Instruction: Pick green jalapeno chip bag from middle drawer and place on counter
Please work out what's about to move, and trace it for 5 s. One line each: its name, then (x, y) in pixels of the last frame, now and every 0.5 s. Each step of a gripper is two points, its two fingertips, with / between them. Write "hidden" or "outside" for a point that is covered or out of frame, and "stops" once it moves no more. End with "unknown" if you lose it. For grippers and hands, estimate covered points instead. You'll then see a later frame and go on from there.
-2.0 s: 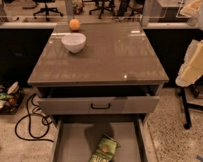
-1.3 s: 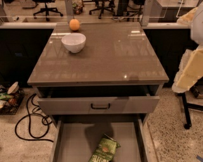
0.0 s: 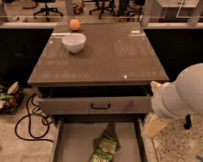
green jalapeno chip bag: (103, 153) (103, 153) (103, 153) (103, 153) (103, 153) (103, 153) (103, 153) (103, 153) (103, 153) (99, 154) (89, 157)
robot gripper: (144, 135)/(152, 83) (137, 146)/(146, 97) (133, 150)/(142, 103) (129, 151)/(137, 107) (121, 154)/(131, 115) (115, 158)/(126, 121) (112, 160)/(122, 125) (110, 161)/(120, 131) (108, 161)/(118, 138) (103, 161)/(112, 142) (96, 161)/(104, 148)

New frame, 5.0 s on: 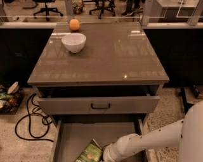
green jalapeno chip bag: (89, 157) (84, 158) (82, 158) (82, 158) (83, 158) (86, 158) (89, 158) (90, 153) (90, 150) stops
robot gripper: (96, 161)/(104, 148) (96, 161)/(101, 154) (95, 161)/(98, 158) (95, 161)/(97, 159) (95, 161)/(97, 158) (95, 160)/(97, 156) (97, 158)/(99, 154) (97, 151)/(99, 147) (96, 152)/(100, 141) (95, 157)/(103, 135) (94, 161)/(106, 129)

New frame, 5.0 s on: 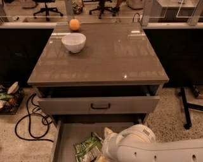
green jalapeno chip bag: (89, 149) (89, 149) (89, 149) (89, 149) (88, 149) (88, 150) (86, 152) (84, 152) (82, 153) (81, 154) (80, 156)
robot gripper: (94, 161)/(106, 129) (94, 161)/(107, 125) (91, 161)/(104, 125) (88, 161)/(101, 128) (87, 161)/(100, 130) (85, 161)/(98, 132) (83, 161)/(95, 135) (82, 160)/(91, 141) (82, 159)/(88, 147) stops

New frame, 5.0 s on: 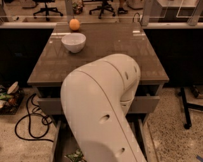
green jalapeno chip bag: (80, 156) (76, 152) (72, 146) (71, 138) (70, 130) (68, 129) (63, 123) (51, 113) (30, 108) (15, 105) (18, 105)
robot gripper: (82, 159)/(88, 147) (80, 154)/(85, 141) (77, 149)/(82, 135) (76, 141)/(82, 127) (76, 133)/(82, 118) (74, 132)/(79, 117) (69, 127)/(74, 111) (58, 117)/(63, 101) (37, 112)/(43, 94) (20, 110)/(27, 91) (23, 110)/(30, 91)

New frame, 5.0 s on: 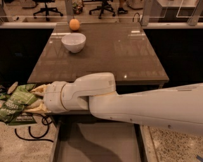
green jalapeno chip bag: (18, 105) (35, 95) (62, 82) (85, 69) (95, 63) (100, 59) (112, 47) (124, 34) (122, 26) (114, 27) (113, 40)
robot gripper: (23, 110)/(30, 91) (44, 100)/(52, 81) (70, 89)/(80, 71) (90, 78)/(104, 62) (99, 72)/(115, 58) (103, 66)/(118, 53) (116, 53)/(130, 40) (127, 40)/(141, 28) (125, 30)/(137, 19) (118, 30)/(128, 18) (117, 42)/(123, 29)

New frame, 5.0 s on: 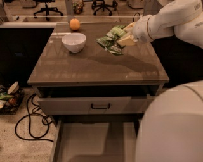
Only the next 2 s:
green jalapeno chip bag: (113, 40) (113, 41) (112, 40) (111, 42) (110, 46)
robot gripper: (117, 42)/(123, 29) (117, 43)/(123, 30) (117, 42)/(123, 30) (117, 42)/(121, 29) (115, 43)/(120, 27)

